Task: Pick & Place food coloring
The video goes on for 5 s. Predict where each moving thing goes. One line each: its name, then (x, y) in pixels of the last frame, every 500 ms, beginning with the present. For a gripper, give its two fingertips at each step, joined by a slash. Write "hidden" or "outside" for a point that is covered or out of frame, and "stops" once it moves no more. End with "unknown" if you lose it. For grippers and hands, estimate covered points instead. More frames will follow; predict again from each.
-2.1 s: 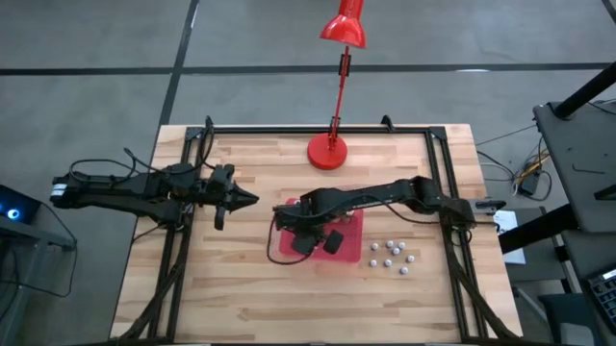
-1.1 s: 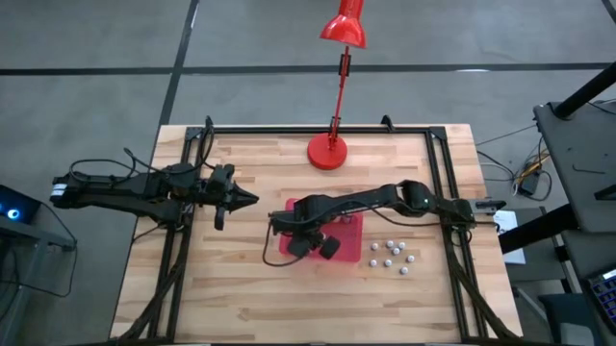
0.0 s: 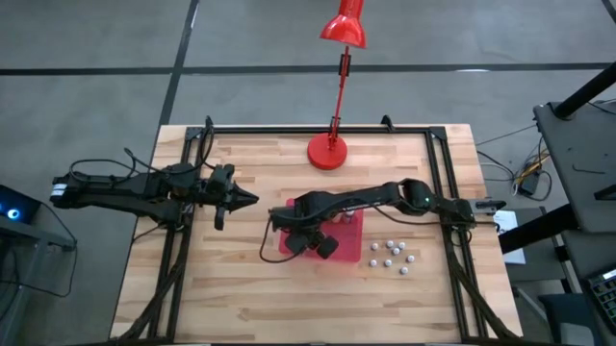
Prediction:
robot's right gripper: (308, 245)/(302, 240) (317, 241)/(313, 236) (326, 240)/(323, 234) (333, 241)/(329, 234) (355, 245)/(352, 239) (372, 243)/(370, 240) (378, 247)/(376, 242) (380, 251)/(375, 240) stops

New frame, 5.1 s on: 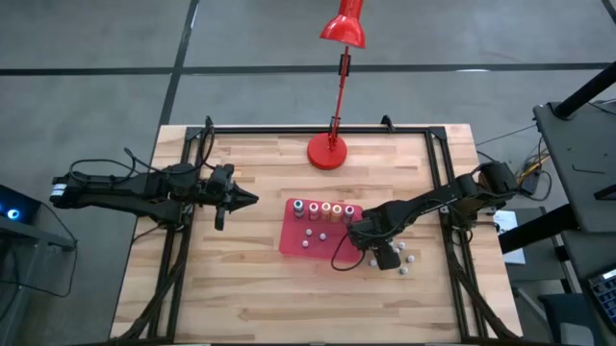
robot's right gripper: (376, 253)/(373, 242) (376, 252)/(373, 243) (375, 249)/(374, 246) (376, 246)/(375, 243) (349, 242)/(347, 239) (331, 244)/(330, 242) (317, 246)/(315, 243) (313, 249)/(311, 246) (310, 249)/(307, 248) stops

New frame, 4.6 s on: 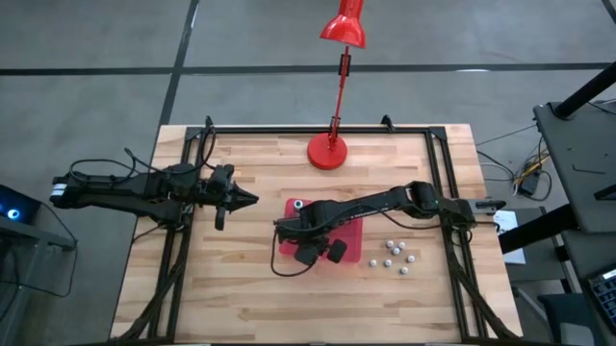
robot's right gripper: (312, 250)/(309, 249) (309, 251)/(306, 250) (309, 252)/(307, 251) (311, 252)/(309, 251) (308, 252)/(303, 250) (308, 253)/(303, 250) (308, 253)/(302, 250) (304, 251)/(299, 246) (323, 248)/(318, 243) (337, 252)/(334, 248) (348, 248)/(346, 244)

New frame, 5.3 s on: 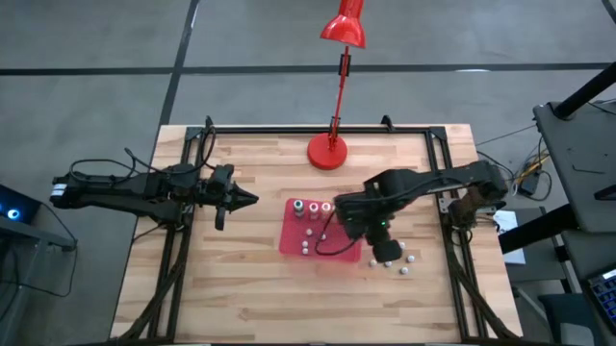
robot's right gripper: (369, 244)/(367, 240) (376, 247)/(375, 243) (384, 263)/(379, 253) (383, 267)/(374, 256) (379, 269)/(371, 258) (377, 270)/(370, 259) (376, 270)/(370, 260) (374, 268)/(370, 262) (373, 267)/(371, 264) (374, 265)/(372, 262) (347, 252)/(345, 249)

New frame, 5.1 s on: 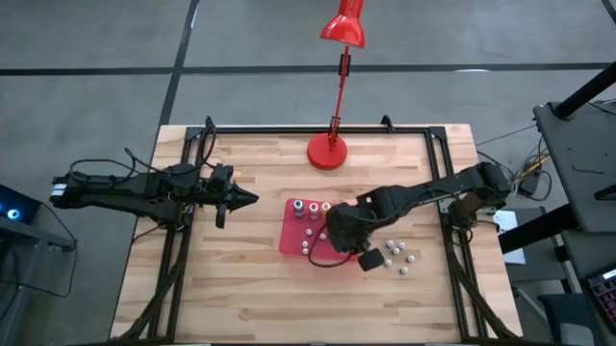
robot's right gripper: (345, 251)/(343, 248) (325, 247)/(323, 244) (314, 246)/(313, 243) (314, 248)/(313, 245) (314, 246)/(313, 243) (314, 247)/(311, 242) (314, 247)/(311, 242) (312, 249)/(309, 243) (315, 247)/(311, 239) (321, 238)/(318, 231) (352, 240)/(350, 234)

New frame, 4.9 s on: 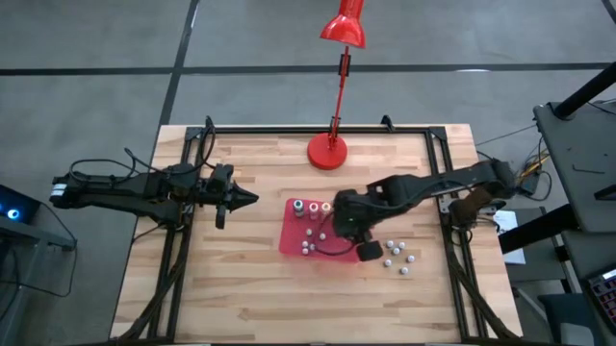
robot's right gripper: (344, 239)/(341, 233) (371, 240)/(370, 235) (387, 238)/(386, 234) (389, 240)/(387, 233) (392, 242)/(389, 229) (394, 254)/(390, 240) (394, 265)/(387, 251) (387, 268)/(381, 255) (391, 274)/(384, 260) stops

